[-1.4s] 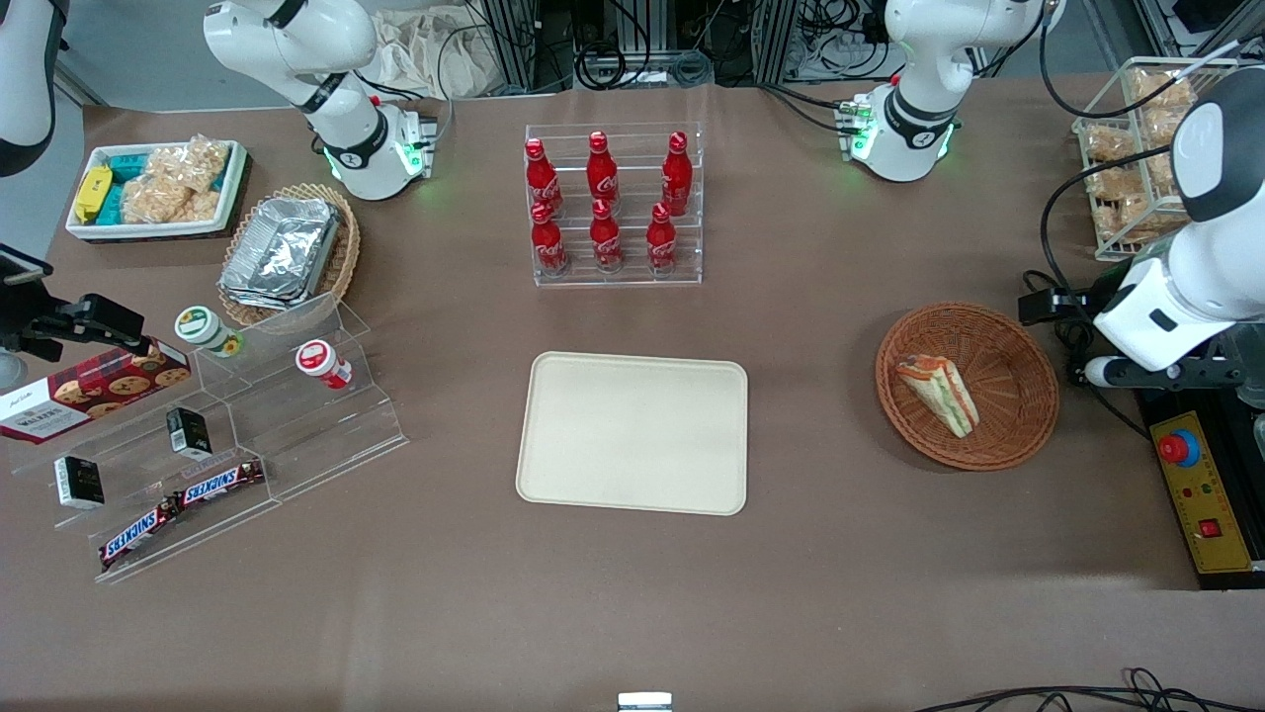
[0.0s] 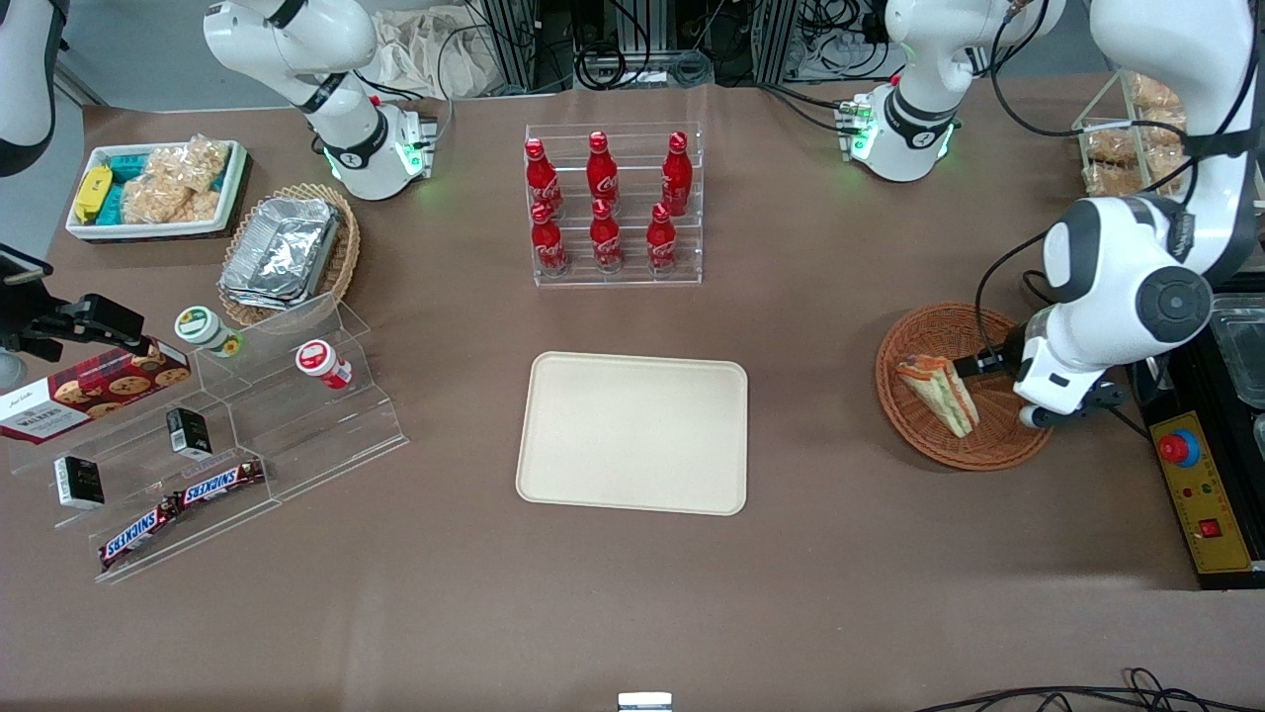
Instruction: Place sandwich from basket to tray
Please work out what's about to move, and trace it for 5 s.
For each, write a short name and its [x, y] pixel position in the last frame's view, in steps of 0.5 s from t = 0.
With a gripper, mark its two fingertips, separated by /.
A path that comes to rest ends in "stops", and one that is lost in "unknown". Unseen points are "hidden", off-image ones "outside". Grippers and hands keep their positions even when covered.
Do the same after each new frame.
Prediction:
wrapped triangular sandwich: [939, 392] [939, 392] [939, 392] [961, 375] [926, 361] hidden hidden hidden hidden [712, 429] [712, 429]
gripper: [965, 371]/[1019, 354] [942, 402]/[988, 377] [926, 406]/[962, 385] [950, 387]/[966, 378] [940, 363]/[950, 360] [800, 366]/[811, 366] [732, 402]/[741, 403] [715, 424]/[723, 424] [705, 426]/[721, 427] [731, 407]/[786, 408] [888, 376]/[959, 381]

